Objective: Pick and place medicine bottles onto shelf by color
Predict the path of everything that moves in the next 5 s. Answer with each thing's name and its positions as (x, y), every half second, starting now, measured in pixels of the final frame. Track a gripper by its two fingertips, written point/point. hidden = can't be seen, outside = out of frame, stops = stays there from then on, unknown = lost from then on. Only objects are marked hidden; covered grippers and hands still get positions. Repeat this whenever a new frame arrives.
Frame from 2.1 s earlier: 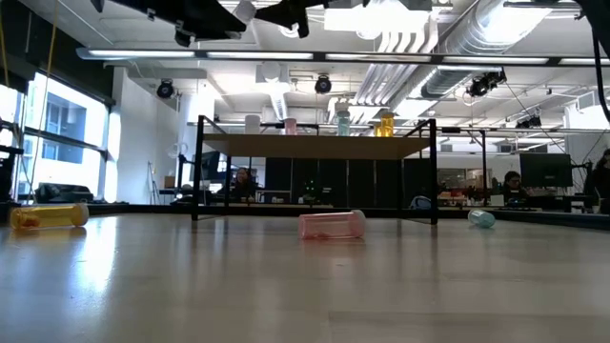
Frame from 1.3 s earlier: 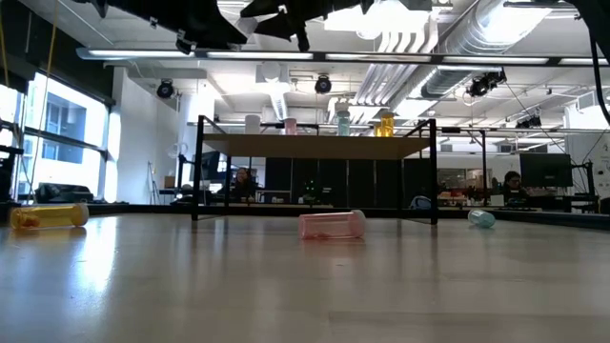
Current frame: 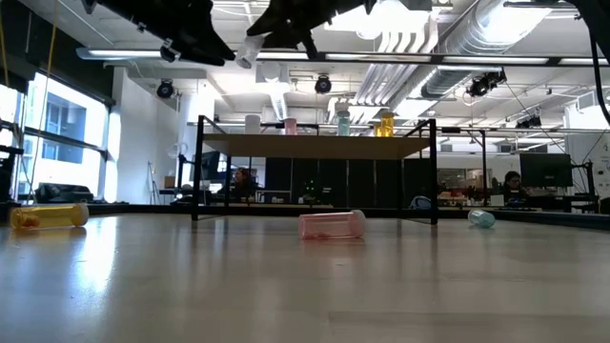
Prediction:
clear white medicine bottle: (249, 50) (249, 79) (249, 109) (250, 120) stops
robot's left gripper: (226, 64)/(235, 59) (209, 51)/(219, 47) (201, 50)/(213, 47) (200, 54)/(211, 51) (200, 54)/(211, 51) (200, 54)/(211, 51) (197, 62)/(207, 60) (196, 62)/(207, 60) (196, 62)/(207, 60) (196, 62)/(206, 61) (191, 64)/(200, 60)
robot's right gripper: (249, 33)/(255, 42) (247, 60)/(253, 66) (244, 97)/(250, 100) (246, 107)/(252, 109) (244, 106)/(251, 109) (241, 103)/(251, 107) (243, 79)/(252, 85) (237, 85)/(242, 94) (240, 116)/(245, 122) (241, 118)/(247, 122) (245, 98)/(252, 106)

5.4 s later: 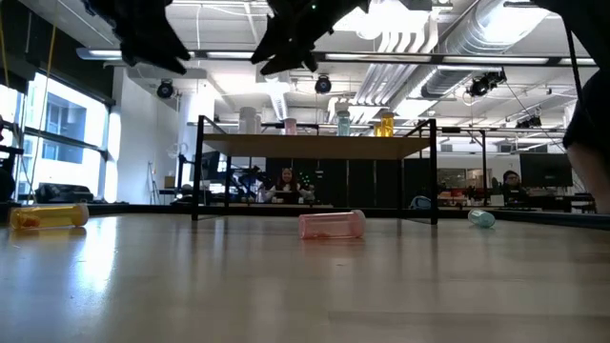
amber medicine bottle: (50, 216) (50, 216) (50, 216) (50, 216) (50, 216) (57, 217) (74, 215) (193, 168) (295, 110) (338, 60) (353, 20)
robot's left gripper: (187, 72)/(191, 60) (124, 115)/(137, 100) (80, 144)/(100, 137) (33, 180)/(57, 188) (23, 206)/(43, 221) (26, 219)/(43, 232) (38, 225)/(43, 229) (185, 187)/(190, 185) (295, 134)/(300, 127) (338, 83)/(341, 76) (356, 35)/(359, 28)
robot's right gripper: (253, 63)/(261, 73) (266, 52)/(275, 61) (277, 66)/(285, 73) (277, 66)/(284, 73) (279, 68)/(286, 75) (282, 58)/(288, 65) (288, 60)/(294, 67) (311, 38)/(315, 47) outside/(340, 14) outside outside

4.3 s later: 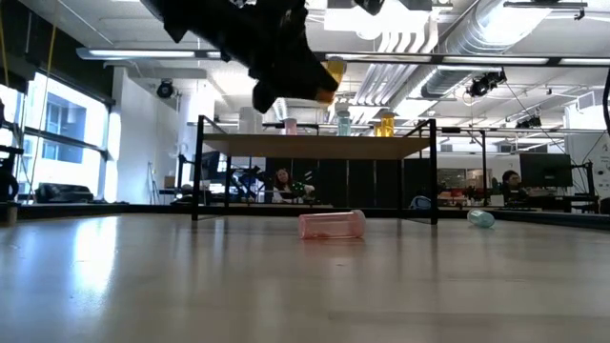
amber medicine bottle: (330, 80) (351, 30) (356, 5) (355, 8) (353, 12) (352, 15) (356, 27) (379, 11) (384, 47) (390, 83) (395, 119)
robot's left gripper: (330, 98)/(334, 90) (353, 49)/(355, 41) (360, 19)/(363, 11) (356, 25)/(359, 18) (355, 27)/(358, 20) (354, 29)/(358, 22) (342, 45)/(350, 31) (319, 26)/(328, 14) (299, 15)/(310, 4) (296, 20)/(307, 11) (296, 21)/(307, 11)
robot's right gripper: outside outside outside outside/(352, 9) outside/(349, 11) (351, 4)/(349, 14) (351, 15)/(352, 23) outside/(378, 6) (391, 47)/(393, 52) (390, 95)/(393, 99) (389, 106)/(392, 110)

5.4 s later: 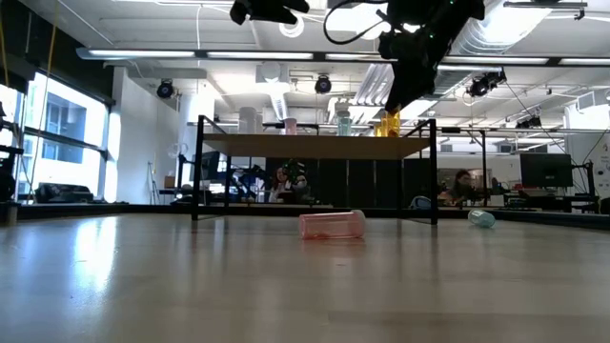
robot's left gripper: (296, 21)/(307, 11) (296, 21)/(307, 11) (296, 21)/(307, 11) (294, 26)/(305, 16) (294, 27)/(303, 21) (285, 24)/(292, 21) (278, 22)/(284, 18) (274, 27)/(283, 15) (273, 16)/outside (272, 5)/outside outside
robot's right gripper: (388, 112)/(390, 115) (387, 112)/(390, 116) (386, 112)/(391, 117) (387, 92)/(392, 99) (395, 46)/(401, 60) (425, 50)/(437, 67) (478, 33)/(495, 52) outside/(591, 14) outside outside outside

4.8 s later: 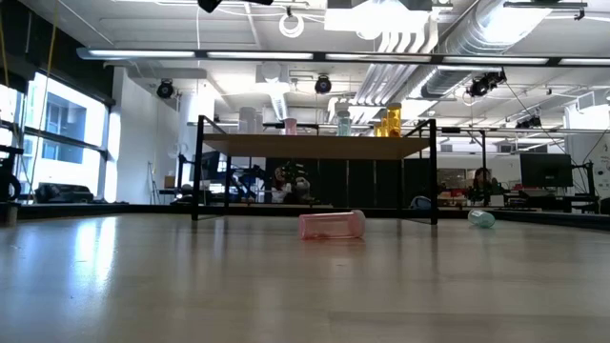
robot's left gripper: (272, 1)/outside outside outside outside outside outside outside outside (219, 41)/(201, 17) (217, 46)/(197, 27) (202, 31)/(188, 16)
robot's right gripper: outside outside outside outside outside outside outside outside outside/(433, 6) outside/(320, 6) outside

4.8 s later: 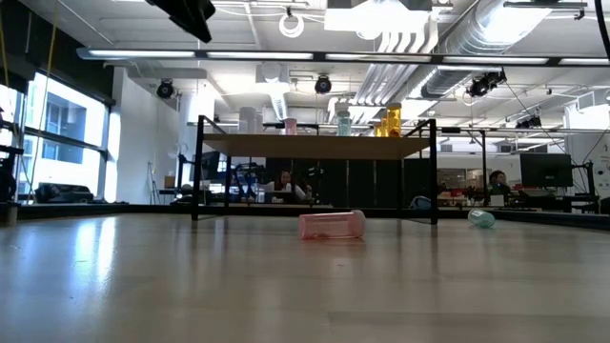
robot's left gripper: (208, 42)/(191, 27) (195, 13)/outside outside outside outside outside outside outside outside outside outside

